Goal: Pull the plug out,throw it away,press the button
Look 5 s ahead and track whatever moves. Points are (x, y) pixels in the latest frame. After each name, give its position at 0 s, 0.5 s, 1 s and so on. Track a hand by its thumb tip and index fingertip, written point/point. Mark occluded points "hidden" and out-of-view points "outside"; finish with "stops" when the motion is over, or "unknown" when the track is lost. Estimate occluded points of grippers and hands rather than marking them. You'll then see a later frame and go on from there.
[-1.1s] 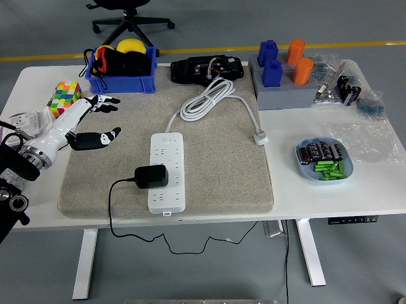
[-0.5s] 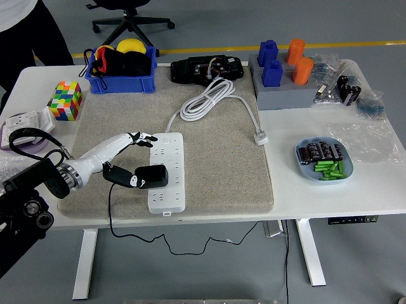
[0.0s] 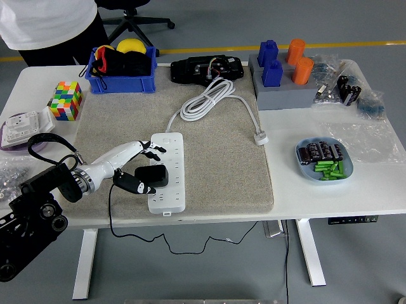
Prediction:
black power adapter plug: (152, 177) (152, 177) (155, 171) (132, 148) (121, 149) (113, 151) stops
white and black robot hand: (155, 191)/(166, 151) (156, 187)/(163, 161) (160, 181)/(165, 158) (139, 156)/(140, 134) (128, 155)/(128, 135) (132, 150)/(128, 112) (160, 144)/(162, 114) (171, 143)/(177, 130) (165, 143)/(172, 139) (161, 143)/(169, 139) (160, 145)/(169, 141)
human hand with watch on the right: outside (151, 92)/(170, 102) (147, 125)/(155, 141) (150, 126)/(155, 142) (160, 118)/(165, 134) stops
human hand on the left: outside (36, 36)/(34, 34) (63, 23)/(66, 27) (65, 33)/(64, 32) (67, 37)/(66, 36) (71, 38)/(69, 36) (72, 37)/(70, 36) (71, 38)/(69, 37) stops

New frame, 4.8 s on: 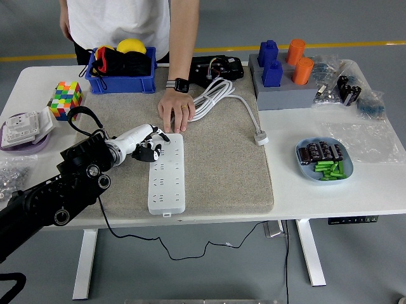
white and black robot hand: (160, 145)/(169, 141) (160, 146)/(169, 142) (160, 118)/(170, 113) (123, 102)/(122, 81) (83, 99)/(75, 73) (84, 103)/(74, 78) (84, 105)/(75, 81) (90, 107)/(81, 83) (94, 108)/(86, 84) stops
human hand with watch on the right: (162, 117)/(167, 132) (162, 117)/(167, 132) (161, 117)/(167, 132) (134, 81)/(140, 91) outside outside outside outside outside outside outside

